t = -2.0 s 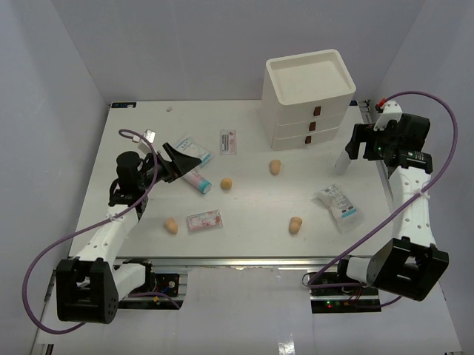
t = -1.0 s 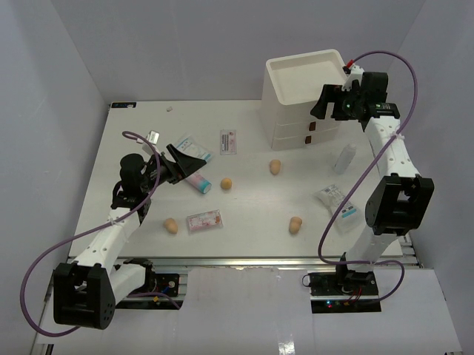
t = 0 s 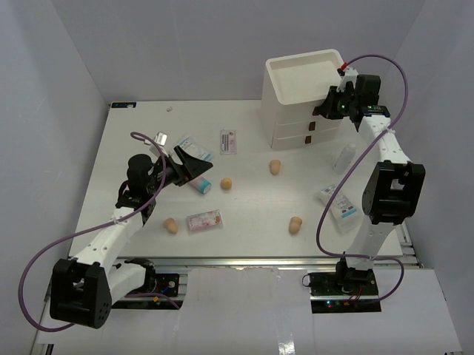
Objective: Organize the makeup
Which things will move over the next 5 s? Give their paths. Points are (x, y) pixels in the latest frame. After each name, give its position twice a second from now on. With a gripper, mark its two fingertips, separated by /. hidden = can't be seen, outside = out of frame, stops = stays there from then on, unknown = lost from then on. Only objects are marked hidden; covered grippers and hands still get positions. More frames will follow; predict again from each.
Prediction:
white drawer with brown tab: (312, 97) (312, 97) (312, 97) (312, 98) (315, 107) (318, 119) (321, 124) stops
round orange makeup sponge: (226, 183) (226, 183) (226, 183) (226, 183) (226, 183) (226, 183) (226, 183) (226, 183) (226, 183) (238, 164) (276, 132)
robot's left gripper: (201, 170)/(212, 164) (203, 172)/(214, 166) (206, 174)/(217, 168) (207, 174)/(218, 168) (210, 179)/(222, 174) (215, 188)/(231, 182) (214, 188)/(233, 183) (220, 182)/(236, 181) (224, 183)/(226, 183) (234, 168)/(234, 168) (278, 115)/(278, 115)
robot's right gripper: (317, 111)/(318, 111) (316, 117)/(321, 116) (310, 118)/(322, 117) (316, 115)/(317, 115) (321, 127)/(321, 127) (322, 142)/(323, 142) (326, 150)/(332, 148) (313, 180)/(328, 164) (309, 201)/(316, 180) stops

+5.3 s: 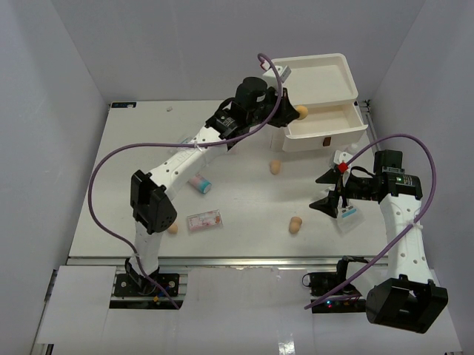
round orange makeup sponge: (301, 112) (305, 123) (304, 133) stops
tan gourd-shaped makeup sponge: (295, 225) (295, 225) (295, 225) (295, 225) (295, 225) (287, 195) (297, 155) (321, 123) (305, 121) (298, 123) (298, 123)
tan gourd-shaped makeup sponge: (171, 226) (171, 226) (171, 226) (171, 226) (171, 226) (171, 226) (171, 226) (171, 226) (171, 226) (171, 226) (178, 215)
robot's left gripper: (297, 114)/(297, 114) (304, 116)/(306, 117) (296, 111)/(310, 115) (257, 111)/(274, 115) (196, 169)/(210, 166) (192, 179)/(204, 173) (181, 197)/(192, 187) (171, 214)/(184, 200) (169, 219)/(181, 205) (165, 228)/(175, 218) (169, 227)/(172, 225)
robot's right gripper: (309, 204)/(315, 181) (308, 205)/(315, 182) (306, 218)/(305, 191) (300, 235)/(292, 218) (297, 228)/(292, 216) (292, 215)/(291, 212) (303, 123)/(305, 121) (323, 118)/(333, 111) (313, 126)/(326, 110) (298, 170)/(303, 152) (299, 171)/(304, 152)

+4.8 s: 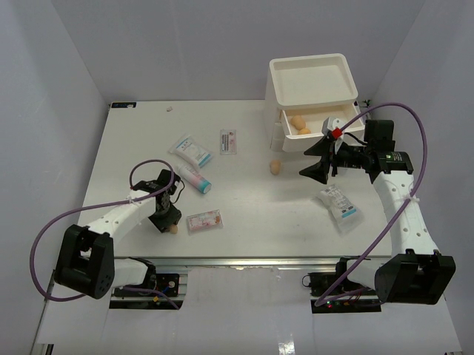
tan gourd-shaped makeup sponge: (171, 226) (196, 183) (239, 129) (303, 103) (313, 111) (329, 111) (340, 113) (340, 113) (340, 113) (340, 113) hidden
robot's left gripper: (167, 230)/(174, 223) (172, 211)/(174, 209) (246, 121)/(248, 121) (306, 108)/(309, 108) (303, 112)/(314, 112) (294, 109)/(307, 110) (178, 138)/(196, 135) (171, 177)/(187, 169) (173, 178)/(189, 170) (174, 179)/(190, 171) (177, 178)/(193, 170)
robot's right gripper: (299, 171)/(304, 153) (299, 171)/(304, 152) (313, 162)/(321, 146) (322, 160)/(332, 144) (321, 163)/(331, 147) (304, 177)/(308, 158) (271, 193)/(264, 172) (273, 178)/(261, 164) (277, 174)/(266, 164) (272, 169)/(271, 168) (240, 167)/(240, 166)

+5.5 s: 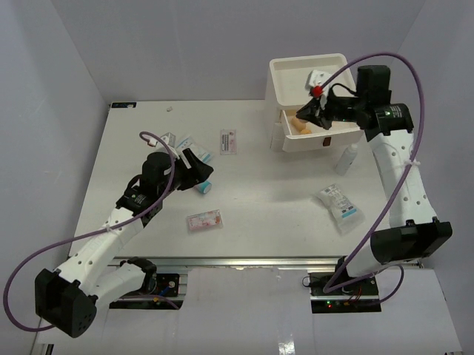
white drawer with brown tab: (321, 126) (321, 126) (321, 126) (321, 126) (321, 126) (321, 126) (321, 124) (317, 109) (313, 99) stops
round orange makeup sponge: (304, 133) (304, 133) (304, 133) (304, 133) (304, 133) (304, 133) (305, 131) (301, 118) hidden hidden hidden
tan gourd-shaped makeup sponge: (298, 123) (298, 123) (298, 123) (298, 123) (298, 123) (298, 123) (298, 121) (295, 112) hidden hidden hidden
tan gourd-shaped makeup sponge: (303, 117) (334, 119) (330, 126) (330, 126) (330, 126) (330, 126) (330, 126) hidden hidden hidden hidden
robot's left gripper: (196, 174)/(211, 168) (218, 162)/(233, 158) (228, 162)/(243, 159) (248, 124)/(261, 120) (268, 91)/(279, 87) (273, 94)/(283, 91) (275, 93)/(282, 91) (275, 93)/(282, 92) (275, 92)/(282, 91) (266, 89)/(278, 85) (231, 91)/(249, 88)
robot's right gripper: (293, 115)/(294, 114) (328, 110)/(330, 108) (321, 111)/(332, 106) (318, 133)/(321, 125) (319, 170)/(320, 169) (322, 164)/(323, 164) (317, 148)/(317, 147) (314, 122)/(314, 122) (314, 118)/(314, 118) (313, 127)/(327, 123) (304, 143)/(315, 142)

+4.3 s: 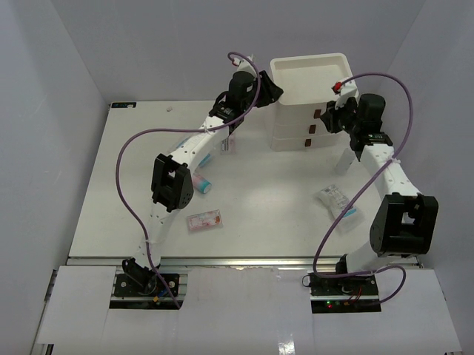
white drawer with brown tab: (308, 115) (308, 115) (309, 115) (311, 115) (312, 126) (313, 140) stops
robot's left gripper: (273, 93)/(282, 90) (251, 80)/(266, 75) (215, 139)/(231, 135) (211, 156)/(227, 150) (213, 161)/(229, 155) (216, 168)/(233, 164) (223, 150)/(241, 148) (220, 134)/(241, 134) (219, 137)/(239, 139) (219, 142)/(238, 143) (220, 142)/(235, 143)
robot's right gripper: (320, 117)/(325, 115) (306, 137)/(319, 134) (307, 135)/(317, 136) (313, 126)/(316, 127) (315, 141)/(315, 141) (307, 158)/(319, 155) (301, 172)/(310, 155) (307, 174)/(318, 156) (310, 173)/(322, 156) (312, 171)/(324, 156) (313, 169)/(326, 153)

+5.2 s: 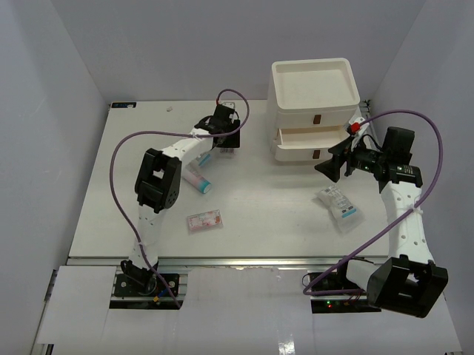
clear pink eyelash case: (227, 143) (265, 115) (294, 126) (297, 126) (295, 120) (296, 121) (296, 121) (308, 118) (322, 114) (314, 129) hidden
robot's left gripper: (221, 142)/(236, 143) (264, 120)/(281, 129) (284, 122)/(297, 136) (283, 125)/(298, 138) (285, 121)/(301, 134) (287, 123)/(302, 135) (284, 123)/(300, 134) (276, 127)/(297, 140) (228, 135)/(249, 141) (218, 152)/(238, 153) (219, 157)/(238, 158)
robot's right gripper: (315, 166)/(328, 150) (318, 160)/(331, 144) (323, 152)/(339, 137) (321, 128)/(330, 122) (302, 123)/(307, 117) (293, 121)/(297, 119) (292, 120)/(294, 120) (311, 116)/(313, 116) (323, 101)/(326, 98) (312, 128)/(314, 125) (311, 143)/(316, 126)

